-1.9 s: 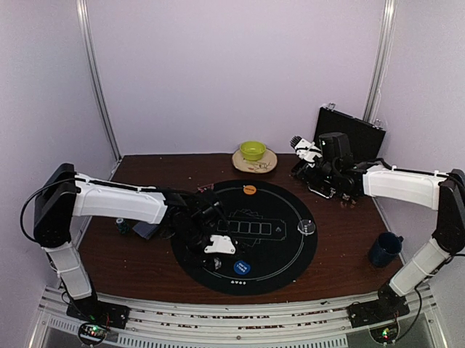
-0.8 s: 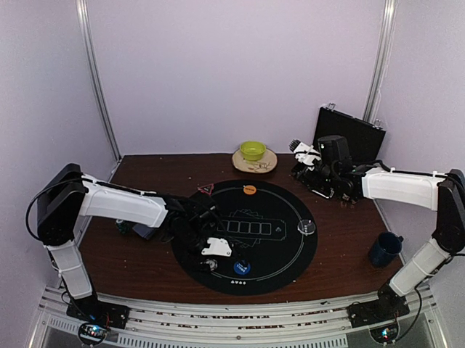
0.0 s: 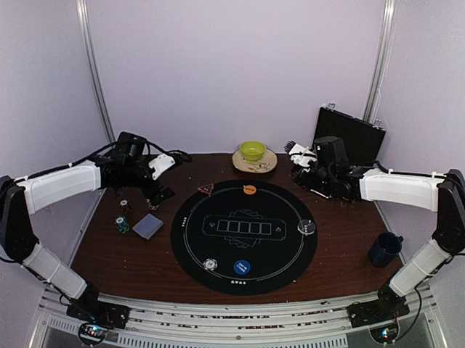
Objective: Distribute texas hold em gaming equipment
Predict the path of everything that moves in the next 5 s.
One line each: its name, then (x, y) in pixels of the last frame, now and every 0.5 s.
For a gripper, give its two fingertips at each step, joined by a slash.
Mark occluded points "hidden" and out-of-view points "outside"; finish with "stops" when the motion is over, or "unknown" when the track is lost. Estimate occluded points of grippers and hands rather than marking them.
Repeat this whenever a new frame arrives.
blue and white poker chips: (151, 199) (151, 199) (151, 199) (151, 199) (151, 199) (151, 198) (150, 196) (165, 189) (192, 180) (249, 193) (287, 227)
left gripper: (155, 204)/(174, 194) (146, 197)/(159, 190) (147, 203)/(160, 197) (147, 204)/(159, 199) (147, 203)/(157, 197) (146, 203)/(156, 196) (145, 200)/(155, 194) (161, 193)/(171, 187) (187, 185)/(197, 179) (246, 199)/(254, 191) (285, 233)/(290, 224)
right gripper: (292, 175)/(302, 184) (290, 182)/(302, 191) (287, 187)/(300, 196) (286, 188)/(299, 197) (286, 188)/(299, 197) (287, 188)/(300, 197) (287, 188)/(300, 197) (289, 183)/(301, 192) (292, 175)/(302, 183) (317, 172)/(328, 181) (327, 168)/(338, 177)

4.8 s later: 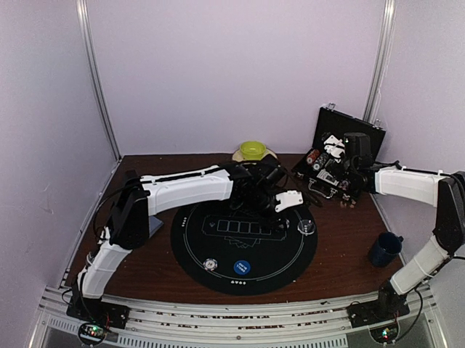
blue and white poker chips: (283, 224) (295, 233) (300, 239) (303, 242) stops
left gripper: (280, 231)/(286, 221) (293, 239)/(298, 229) (298, 244)/(303, 235) (299, 248)/(305, 238) (298, 251)/(305, 238) (287, 246)/(296, 231) (218, 216)/(231, 205) (189, 208)/(202, 199) (163, 202)/(174, 194) (150, 201)/(161, 194) (149, 204)/(160, 198)
right gripper: (327, 168)/(338, 178) (327, 168)/(338, 177) (327, 167)/(338, 177) (327, 167)/(338, 177) (327, 167)/(338, 177) (327, 167)/(338, 177) (325, 169)/(336, 178) (321, 171)/(332, 180) (317, 174)/(327, 182) stops

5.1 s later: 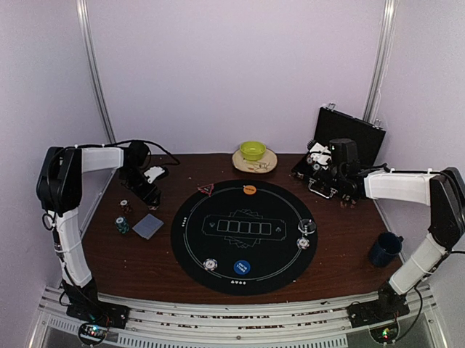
blue and white poker chips: (152, 202) (152, 202) (152, 200) (157, 192) (204, 187) (249, 185) (259, 190) (264, 195) hidden (264, 202) (264, 202)
left gripper: (149, 205)/(160, 199) (148, 204)/(159, 198) (148, 203)/(158, 197) (153, 196)/(163, 191) (200, 191)/(209, 185) (245, 190)/(254, 183) (255, 195)/(264, 188) (261, 202)/(269, 195) (259, 203)/(270, 196) (225, 193)/(239, 186) (162, 194)/(178, 186)
right gripper: (314, 175)/(325, 183) (312, 176)/(323, 185) (312, 177)/(323, 186) (312, 177)/(323, 186) (319, 176)/(330, 185) (325, 175)/(336, 184) (325, 175)/(336, 184) (322, 176)/(333, 185) (312, 174)/(323, 183) (284, 174)/(296, 183) (253, 186)/(264, 198)

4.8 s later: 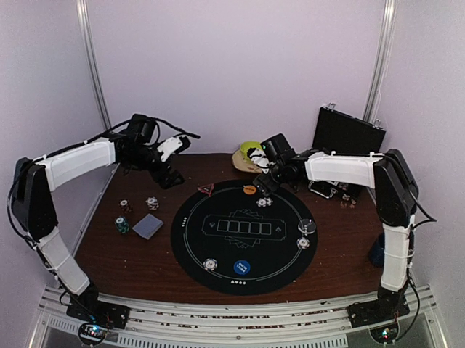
left gripper: (166, 188)/(183, 180) (152, 208)/(168, 199) (147, 216)/(163, 207) stops
right gripper: (254, 184)/(266, 195) (249, 191)/(261, 203) (246, 196)/(258, 209) (250, 198)/(260, 211) (253, 198)/(261, 210) (255, 197)/(262, 208) (258, 197)/(265, 207) (260, 197)/(266, 206) (260, 197)/(266, 205) stops

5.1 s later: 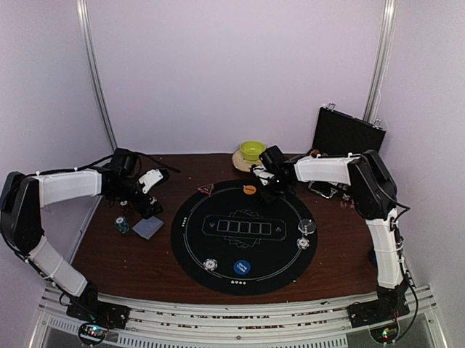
left gripper: (147, 218)/(163, 210) (147, 219)/(163, 210) (147, 220)/(163, 211) (147, 220)/(163, 211) (147, 220)/(163, 212) (147, 221)/(163, 212) (147, 220)/(162, 211) (133, 211)/(149, 203) (121, 211)/(133, 203) (116, 223)/(128, 215) (119, 229)/(130, 222)
right gripper: (261, 196)/(267, 202) (261, 189)/(267, 195) (260, 184)/(265, 191) (259, 184)/(264, 191) (259, 184)/(265, 191) (259, 184)/(266, 192) (262, 178)/(271, 187) (273, 169)/(285, 180) (271, 179)/(283, 191) (267, 183)/(280, 195) (267, 183)/(280, 196)

